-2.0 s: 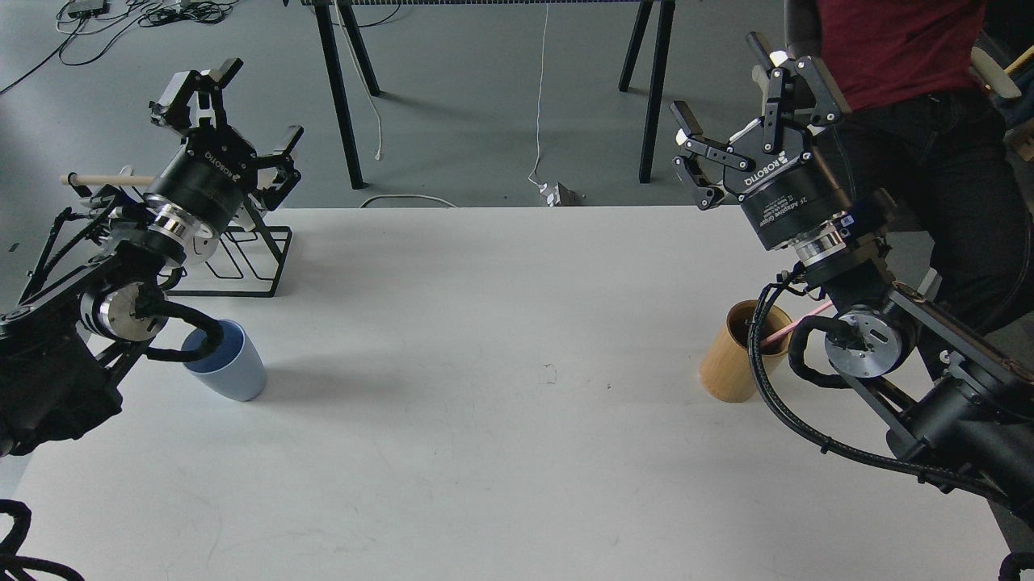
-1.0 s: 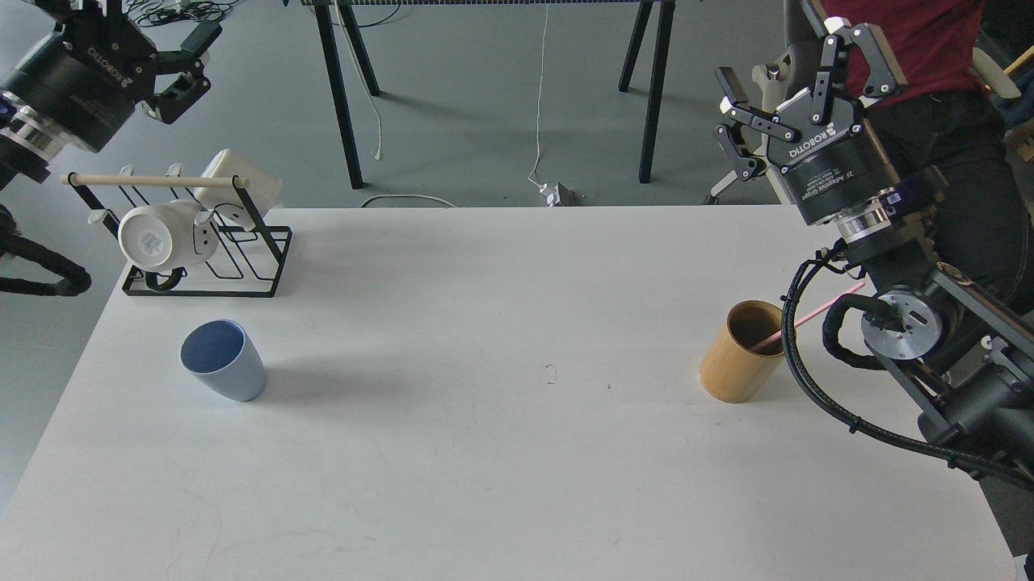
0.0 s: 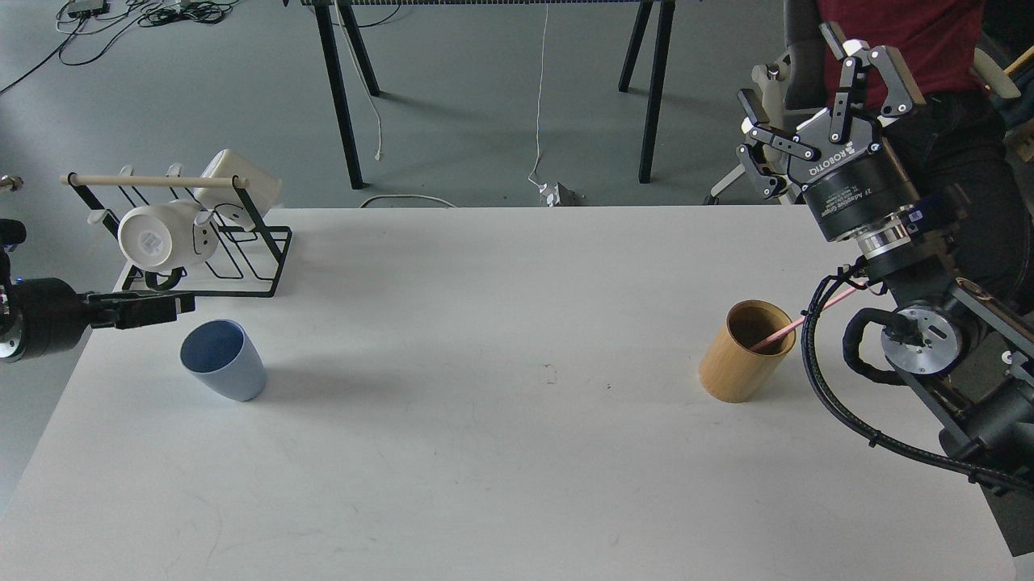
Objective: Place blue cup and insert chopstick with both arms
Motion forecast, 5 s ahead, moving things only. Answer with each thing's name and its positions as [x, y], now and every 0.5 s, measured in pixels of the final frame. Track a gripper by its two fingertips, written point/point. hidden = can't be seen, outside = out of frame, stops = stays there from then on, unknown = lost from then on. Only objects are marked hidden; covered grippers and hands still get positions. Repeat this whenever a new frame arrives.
blue cup: [223, 360] [223, 360] [225, 360] [229, 355] [275, 323] [469, 293] [503, 336] [515, 356] stops
robot's left gripper: [181, 298]/[125, 297] [209, 343]/[157, 341] [205, 344]/[173, 344] [192, 341]/[191, 341] [232, 308]/[232, 308] [438, 272]/[438, 272] [482, 308]/[482, 308] [498, 326]/[497, 325] [500, 327]/[495, 323] [504, 332]/[493, 324] [510, 311]/[473, 297]
robot's right gripper: [816, 30]/[741, 91] [816, 37]/[741, 98] [816, 51]/[743, 110] [820, 55]/[747, 114] [849, 42]/[773, 101] [938, 9]/[849, 65] [935, 16]/[846, 71] [932, 21]/[846, 76] [931, 23]/[845, 77] [931, 23]/[845, 78] [925, 13]/[841, 72]

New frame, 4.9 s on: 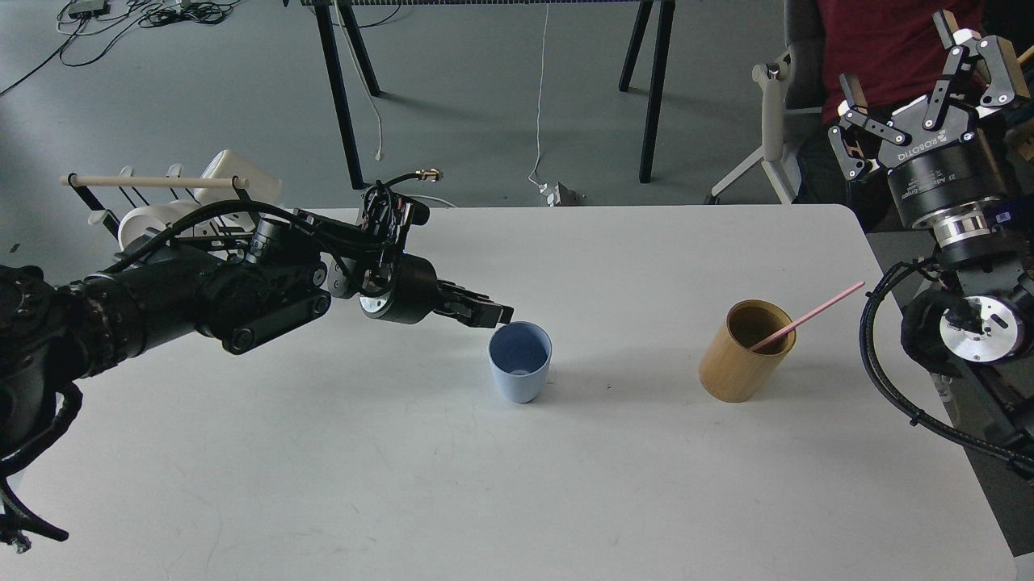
pink chopstick: [790, 326] [790, 326] [790, 326] [790, 326] [790, 326] [790, 326] [786, 331] [797, 328] [777, 276] [727, 194] [602, 192]
robot's left gripper: [508, 317]/[473, 301] [483, 181]/[459, 213] [382, 33]/[423, 99] [380, 61]/[420, 124] [375, 76]/[414, 138] [368, 90]/[408, 150] [366, 90]/[406, 151] [366, 98]/[406, 159] [368, 100]/[408, 161] [360, 125]/[397, 183] [355, 145]/[391, 202]
robot's right gripper: [928, 18]/[843, 74] [942, 13]/[905, 70] [976, 158]/[995, 187] [859, 283]/[887, 304] [794, 283]/[822, 294] [769, 299]/[784, 305] [775, 309]/[778, 310] [787, 307]/[788, 307] [813, 270]/[814, 270] [860, 118]/[860, 118] [587, 161]/[587, 161]

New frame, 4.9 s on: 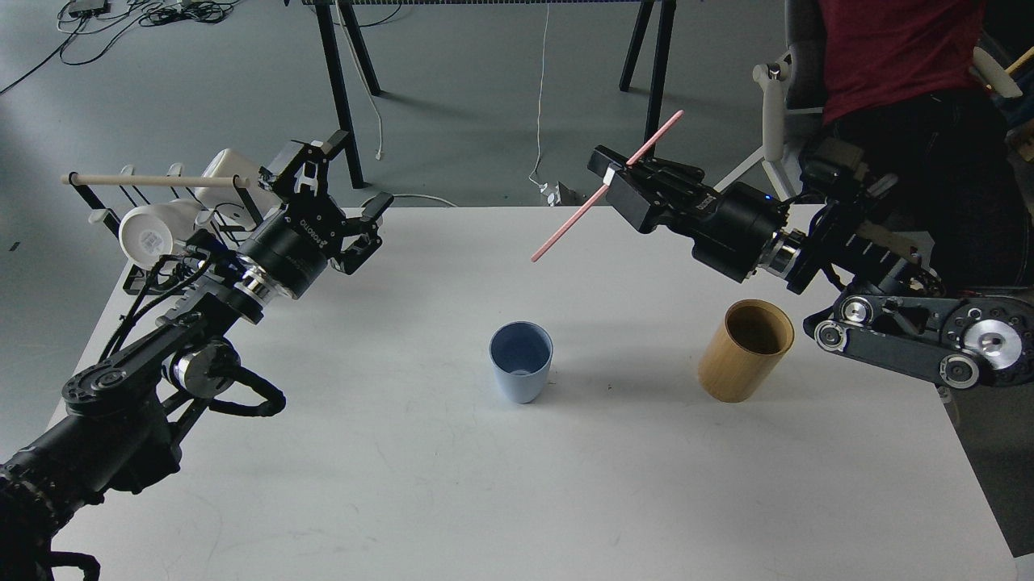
pink chopstick: [607, 186] [576, 223] [545, 261] [525, 284] [536, 282] [540, 310] [549, 350] stops
robot's left gripper: [355, 145]/[392, 202] [353, 146]/[390, 203] [350, 150]/[387, 206] [351, 151]/[387, 207] [351, 151]/[388, 207] [352, 152]/[389, 208] [352, 152]/[388, 208] [352, 152]/[389, 208] [330, 131]/[370, 189] [272, 99]/[320, 157] [246, 101]/[299, 158]
robot's right gripper: [618, 147]/[618, 147] [520, 228]/[520, 228] [501, 253]/[503, 251] [506, 263]/[508, 261] [516, 261]/[518, 260] [520, 275]/[526, 269] [515, 284]/[536, 265] [532, 202]/[571, 180] [701, 13]/[707, 60] [714, 55]/[667, 127] [712, 44]/[656, 118]

